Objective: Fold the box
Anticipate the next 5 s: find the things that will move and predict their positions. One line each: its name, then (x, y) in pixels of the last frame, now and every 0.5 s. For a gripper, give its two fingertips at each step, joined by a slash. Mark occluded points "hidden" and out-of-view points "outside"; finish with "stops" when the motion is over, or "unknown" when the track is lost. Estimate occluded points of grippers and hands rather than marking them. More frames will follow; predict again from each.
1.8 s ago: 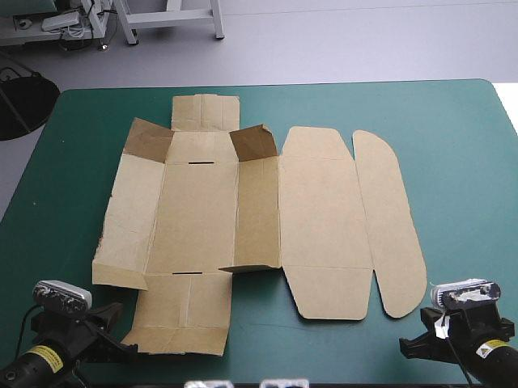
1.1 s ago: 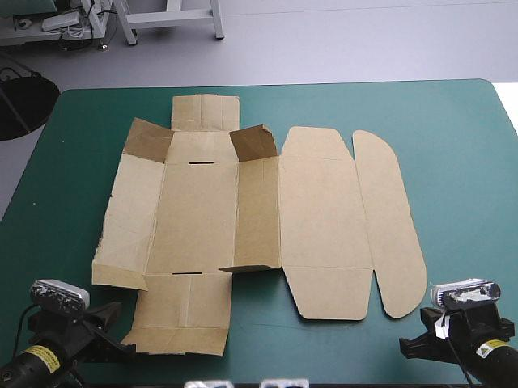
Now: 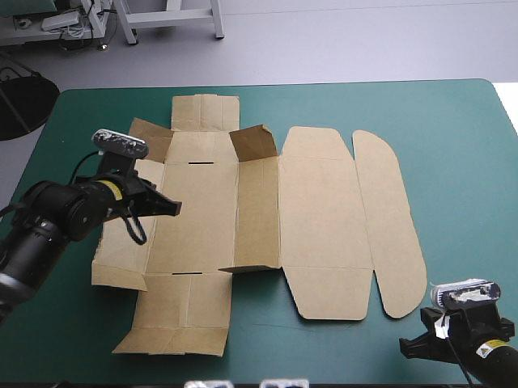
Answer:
brown cardboard box: (254, 224) (254, 224) (254, 224) (254, 224) (255, 224) (256, 224) (262, 224) (257, 216) (265, 219) (286, 237) (305, 264)
left gripper: (149, 183)/(154, 186) (80, 182)/(80, 185) (75, 207)/(73, 212) (100, 218)/(90, 228) (126, 219)/(108, 229) (152, 221)/(130, 230) (152, 226)/(143, 230) (147, 200)/(144, 203) (180, 156)/(177, 155) (231, 134)/(229, 131) (270, 151)/(270, 147)

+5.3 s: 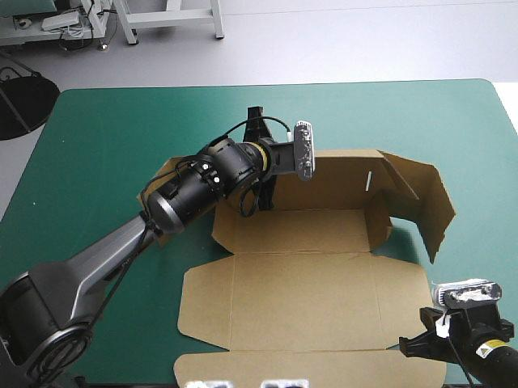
brown cardboard box: (301, 268) (303, 267) (303, 267) (303, 267) (300, 267) (295, 267) (293, 268) stops
left gripper: (272, 158)/(271, 154) (266, 167)/(266, 162) stops
right gripper: (420, 311)/(425, 309) (422, 274)/(427, 271) (435, 175)/(439, 171) (425, 123)/(428, 119) (396, 155)/(399, 151) (387, 175)/(389, 170) (382, 197)/(384, 193) (377, 219)/(378, 215) (371, 222)/(372, 218) (364, 221)/(365, 217) (355, 211)/(364, 208)

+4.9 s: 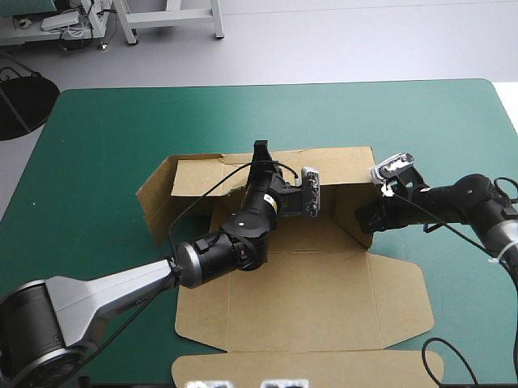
brown cardboard box: (290, 267) (291, 265) (292, 265) (294, 266) (296, 267) (295, 266) (277, 262) (267, 263) stops
left gripper: (268, 165)/(267, 160) (267, 166)/(266, 160) (269, 183)/(267, 154) (278, 195)/(277, 163) (269, 182)/(268, 160) (202, 119)/(194, 108) (85, 76)/(78, 74) (46, 135)/(41, 132) (46, 181)/(42, 177) (57, 200)/(54, 197) (58, 200)/(55, 197)
right gripper: (355, 213)/(364, 210) (359, 204)/(363, 201) (359, 204)/(363, 201) (359, 203)/(364, 200) (359, 203)/(364, 200) (359, 202)/(364, 199) (350, 204)/(356, 202) (344, 207)/(350, 206) (335, 207)/(342, 206) (330, 177)/(342, 176) (335, 138)/(355, 138)

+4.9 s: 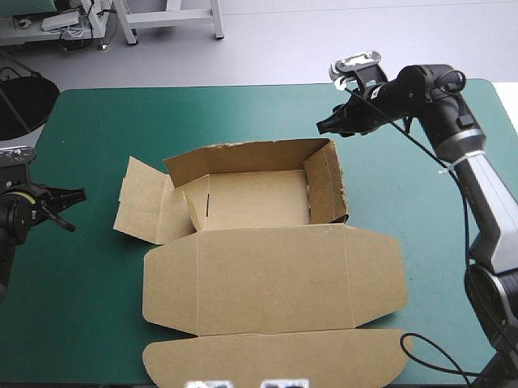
brown cardboard box: (264, 261) (264, 261) (264, 261) (271, 263) (286, 242) (277, 201) (265, 183) (279, 192) (273, 200) (265, 209) (265, 220)
left gripper: (57, 200)/(54, 197) (59, 200)/(55, 197) (60, 200)/(56, 196) (58, 200)/(55, 197) (40, 199)/(37, 196) (73, 163)/(70, 159) (112, 143)/(110, 139) (142, 142)/(140, 138) (153, 154)/(151, 150) (159, 169)/(158, 165) (163, 171)/(162, 166)
right gripper: (336, 132)/(356, 132) (332, 155)/(351, 154) (328, 179)/(346, 176) (321, 188)/(330, 186) (342, 156)/(349, 153) (372, 113)/(378, 110) (379, 98)/(385, 95) (368, 104)/(374, 100) (349, 109)/(355, 106) (328, 117)/(333, 115) (317, 125)/(322, 123)

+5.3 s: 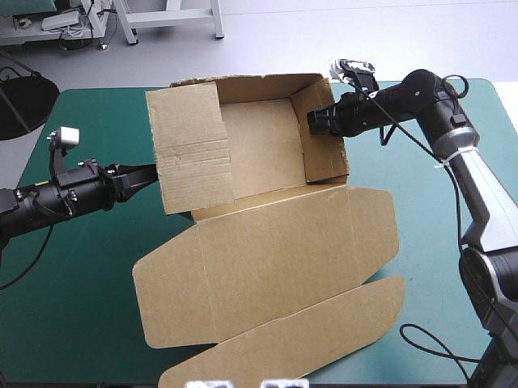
brown cardboard box: (265, 226) (262, 231) (258, 232) (250, 240) (239, 245) (227, 249) (243, 260) (254, 276) stops
left gripper: (164, 172)/(163, 167) (164, 173)/(163, 167) (164, 173)/(164, 168) (167, 184)/(166, 177) (153, 187)/(146, 184) (136, 189)/(123, 190) (164, 193)/(157, 193) (185, 209)/(177, 209) (189, 209)/(180, 209) (193, 201)/(180, 201) (199, 186)/(182, 186)
right gripper: (311, 129)/(316, 127) (303, 134)/(309, 132) (297, 135)/(303, 133) (283, 144)/(289, 142) (277, 149)/(283, 147) (272, 152)/(279, 151) (294, 169)/(300, 167) (310, 198)/(317, 196) (311, 202)/(320, 200) (312, 195)/(325, 193) (314, 184)/(331, 181)

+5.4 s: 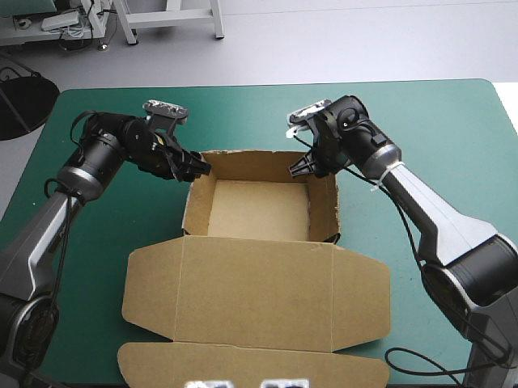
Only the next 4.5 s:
brown cardboard box: (257, 275) (257, 275) (257, 275) (257, 275) (277, 274) (405, 235) (447, 238) (451, 238) (456, 238) (456, 238)
left gripper: (204, 174)/(184, 174) (174, 143)/(152, 143) (103, 145)/(80, 142) (99, 286)/(91, 284) (108, 321)/(103, 319) stops
right gripper: (316, 175)/(337, 171) (332, 136)/(352, 132) (348, 141)/(369, 143) (325, 199)/(344, 197) (342, 199)/(349, 198) (495, 173)/(501, 175) outside outside outside (450, 137)/(471, 131)

